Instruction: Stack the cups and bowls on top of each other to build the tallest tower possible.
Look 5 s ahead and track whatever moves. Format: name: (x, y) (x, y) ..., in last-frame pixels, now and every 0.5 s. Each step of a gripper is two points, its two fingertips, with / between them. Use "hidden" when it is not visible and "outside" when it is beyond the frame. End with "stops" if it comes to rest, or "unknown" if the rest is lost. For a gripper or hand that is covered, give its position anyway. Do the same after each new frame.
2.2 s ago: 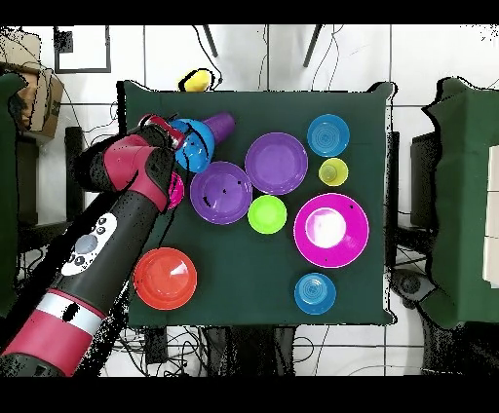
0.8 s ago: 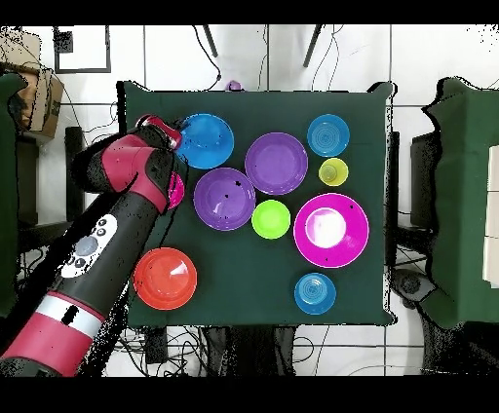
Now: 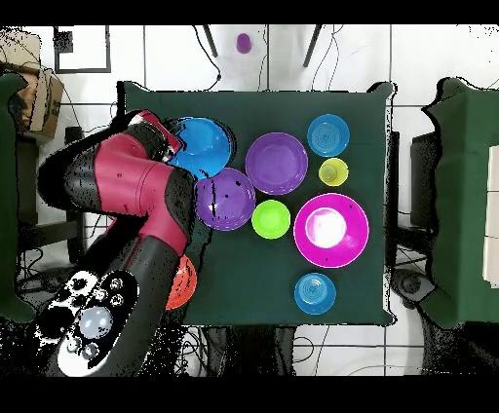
large blue bowl: (201, 148) (209, 149) (218, 140) (218, 138) (218, 139) (218, 132) (211, 108) (228, 154) (236, 221) (221, 221) (217, 216)
gripper: (178, 119)/(178, 119) (188, 121)/(188, 121) (188, 114)/(188, 114) (189, 117)/(189, 117) (190, 118)/(190, 118) (189, 111)/(189, 111) (179, 100)/(179, 100) (212, 142)/(212, 142) (221, 199)/(221, 199) (200, 198)/(200, 198) (197, 199)/(197, 199)

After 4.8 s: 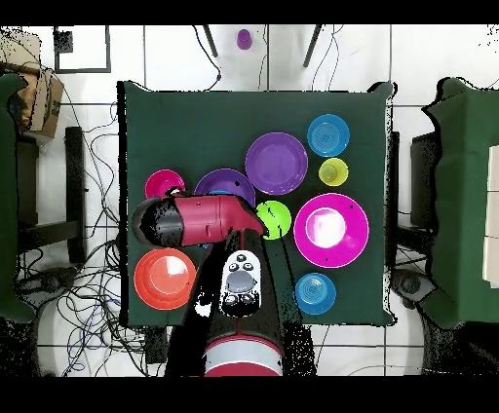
large blue bowl: (217, 218) (218, 212) (218, 210) (218, 209) (219, 201) (224, 188) (229, 186) (220, 191) (220, 195) stops
gripper: (198, 200)/(198, 200) (196, 195)/(196, 195) (195, 193)/(195, 193) (193, 193)/(193, 193) (194, 186)/(194, 186) (197, 173)/(197, 173) (205, 166)/(207, 167) (199, 161)/(214, 168) (199, 161)/(215, 168) (204, 160)/(219, 167) (207, 157)/(222, 164)

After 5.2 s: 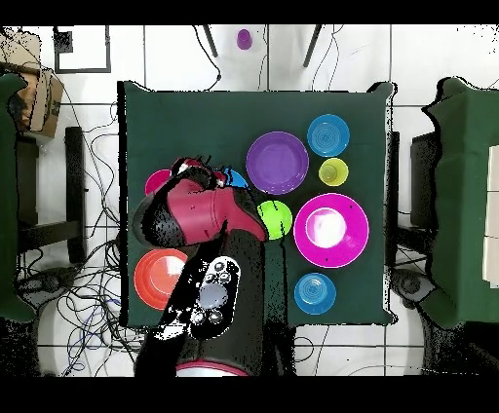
gripper: (207, 155)/(222, 162) (215, 150)/(230, 159) (220, 146)/(234, 156) (211, 147)/(226, 156) (197, 148)/(212, 156) (197, 144)/(213, 152) (199, 143)/(215, 150) (200, 142)/(216, 149) (219, 116)/(236, 123) (243, 100)/(260, 106) (240, 95)/(256, 102)

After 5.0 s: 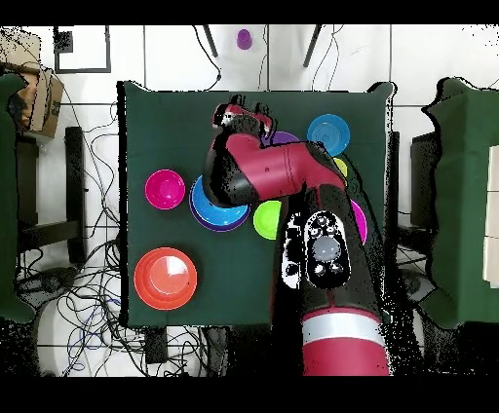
gripper: (240, 95)/(256, 102) (237, 116)/(251, 124) (226, 124)/(240, 132) (210, 128)/(225, 135) (207, 120)/(223, 127) (215, 99)/(233, 105) (230, 82)/(250, 86) (224, 81)/(242, 79) (248, 82)/(265, 80) (265, 78)/(283, 77) (265, 74)/(284, 73)

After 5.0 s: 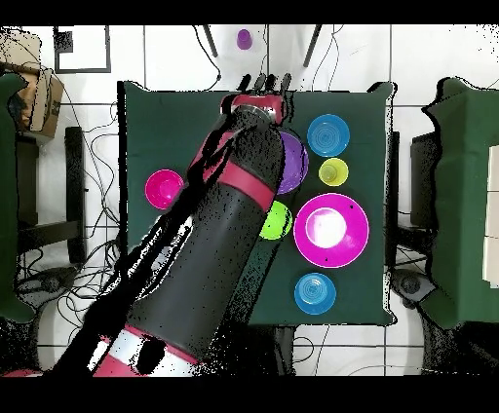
gripper: (265, 74)/(284, 73) (279, 71)/(298, 73) (279, 74)/(298, 77) (269, 72)/(288, 75) (281, 85)/(296, 91) (260, 100)/(274, 106) (235, 95)/(250, 101) (226, 93)/(241, 98) (222, 102)/(237, 107) (227, 106)/(242, 111) (241, 109)/(256, 115)

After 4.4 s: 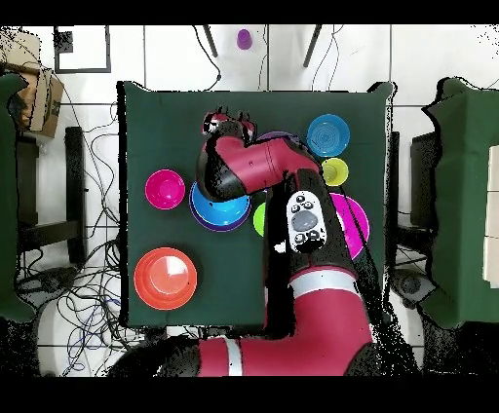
gripper: (224, 105)/(240, 110) (238, 108)/(254, 114) (252, 111)/(267, 118) (253, 122)/(268, 128) (242, 131)/(257, 137) (241, 136)/(255, 142) (253, 138)/(266, 144) (262, 141)/(276, 146) (265, 140)/(278, 146) (272, 143)/(272, 143) (271, 141)/(272, 142)

